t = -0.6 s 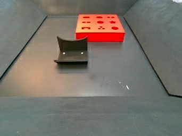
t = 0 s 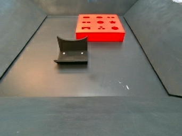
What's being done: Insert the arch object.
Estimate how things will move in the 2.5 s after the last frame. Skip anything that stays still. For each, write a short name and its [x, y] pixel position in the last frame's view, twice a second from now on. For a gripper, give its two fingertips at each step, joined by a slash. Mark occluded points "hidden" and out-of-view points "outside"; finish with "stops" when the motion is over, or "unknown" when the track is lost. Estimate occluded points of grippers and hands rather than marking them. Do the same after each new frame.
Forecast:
blue arch peg: [92, 1] [85, 9] [85, 13] [86, 17] [85, 20] [84, 23]
robot gripper: outside [79, 5]/[90, 5] [80, 10]/[90, 10] [81, 14]/[91, 14] [80, 20]/[90, 19] [79, 25]/[89, 25]

